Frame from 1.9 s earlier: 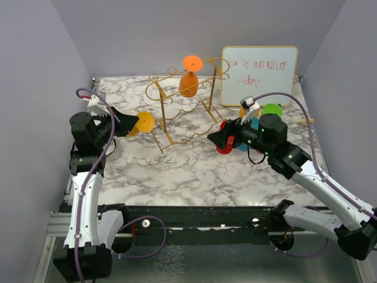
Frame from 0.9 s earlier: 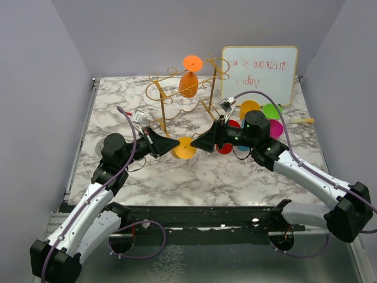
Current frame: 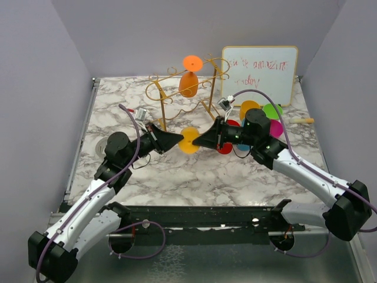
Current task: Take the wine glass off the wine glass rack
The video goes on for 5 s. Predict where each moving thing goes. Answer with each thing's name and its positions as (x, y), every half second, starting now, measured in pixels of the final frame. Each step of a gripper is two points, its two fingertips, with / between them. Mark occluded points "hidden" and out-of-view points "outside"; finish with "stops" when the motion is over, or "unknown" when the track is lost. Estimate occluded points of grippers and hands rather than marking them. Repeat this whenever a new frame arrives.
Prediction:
yellow wine glass: (190, 139) (189, 139) (188, 141) (188, 142) (187, 140) (187, 138) (186, 139) (185, 145) (186, 149) (193, 159) (195, 163)
robot's left gripper: (183, 135)/(183, 135) (187, 140)/(189, 142) (186, 151)/(187, 152) (187, 156)/(188, 157) (188, 155)/(188, 155) (188, 154)/(188, 154) (188, 155)/(188, 155) (182, 168)/(182, 168) (179, 177)/(179, 177) (181, 185)/(181, 185) (181, 189)/(181, 189)
robot's right gripper: (193, 142)/(193, 142) (193, 142)/(193, 142) (194, 148)/(194, 148) (194, 149)/(194, 149) (194, 148)/(194, 148) (194, 149)/(194, 149) (194, 150)/(195, 148) (200, 139)/(207, 132) (206, 139)/(217, 129) (202, 138)/(209, 127) (199, 139)/(201, 129)

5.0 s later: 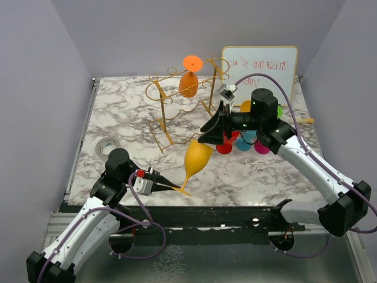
yellow wine glass: (195, 163) (195, 161) (194, 159) (195, 158) (197, 160) (199, 159) (220, 158) (247, 154) (252, 151) stops
robot's left gripper: (181, 189)/(181, 189) (181, 187)/(181, 187) (182, 185)/(182, 185) (182, 184)/(182, 184) (182, 185)/(182, 185) (183, 173)/(180, 191) (178, 159)/(180, 184) (172, 151)/(179, 176) (170, 149)/(178, 173) (162, 143)/(174, 165) (140, 126)/(161, 139)
robot's right gripper: (198, 139)/(200, 130) (198, 145)/(196, 138) (198, 147)/(197, 142) (198, 147)/(197, 145) (200, 151)/(199, 150) (200, 151)/(200, 151) (218, 155)/(219, 154) (245, 146)/(246, 146) (246, 144)/(247, 144) (243, 145)/(248, 144) (241, 132)/(253, 132)

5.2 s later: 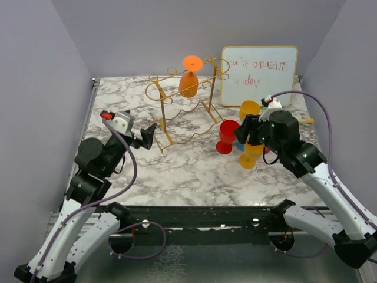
orange wine glass: (190, 78) (190, 78) (190, 78) (190, 78) (190, 78) (190, 77) (190, 66) (187, 58) (184, 56) (179, 48) (133, 44)
robot's left gripper: (131, 111)/(156, 122) (137, 62)/(163, 72) (161, 51)/(179, 60) (176, 54)/(188, 60) (180, 59)/(188, 63) (182, 61)/(188, 64) (185, 60)/(186, 61) (188, 60)/(188, 60) (178, 50)/(178, 50) (172, 47)/(172, 47) (137, 45)/(137, 45)
robot's right gripper: (234, 130)/(247, 129) (221, 140)/(231, 137) (221, 142)/(230, 139) (221, 144)/(230, 142) (220, 146)/(229, 144) (219, 148)/(227, 147) stops

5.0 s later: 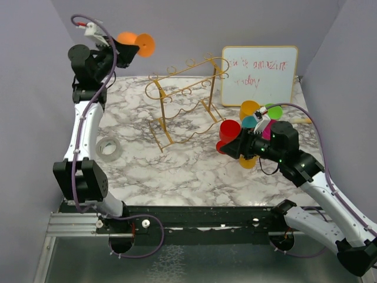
orange wine glass: (133, 44) (104, 71) (116, 100) (134, 120) (153, 136) (166, 145) (176, 149) (183, 150) (186, 149) (188, 149) (191, 153)
robot's left gripper: (137, 45)/(137, 45) (112, 73)/(112, 73) (122, 110)/(122, 110) (141, 123)/(141, 123) (155, 141)/(155, 141) (171, 155)/(171, 155) (178, 154)/(178, 154) (181, 153)/(181, 153) (185, 161)/(185, 162) (185, 164)/(185, 164) (182, 175)/(182, 175)
robot's right gripper: (220, 148)/(229, 147) (218, 146)/(227, 145) (217, 143)/(226, 141) (215, 139)/(224, 137) (211, 139)/(218, 136) (204, 141)/(210, 139) (190, 155)/(193, 152) (191, 156)/(191, 156) (194, 157)/(194, 157) (197, 157)/(200, 153) (197, 144)/(205, 139)

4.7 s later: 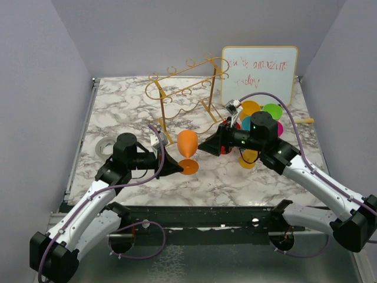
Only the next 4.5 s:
orange wine glass: (188, 149) (193, 155) (195, 158) (198, 162) (198, 163) (208, 159) (217, 156) (219, 155) stops
robot's left gripper: (184, 168)/(184, 168) (181, 180)/(181, 180) (182, 183)/(182, 183) (182, 184)/(182, 184) (182, 177)/(180, 187) (173, 156)/(177, 181) (156, 140)/(173, 153) (124, 135)/(147, 136) (96, 116)/(120, 110) (97, 108)/(121, 103)
robot's right gripper: (198, 146)/(205, 140) (197, 142)/(206, 136) (195, 147)/(200, 139) (202, 151)/(202, 147) (203, 157)/(203, 156) (208, 151)/(208, 151) (216, 152)/(216, 152) (206, 155)/(218, 145) (247, 100)/(269, 101) (255, 98)/(278, 101)

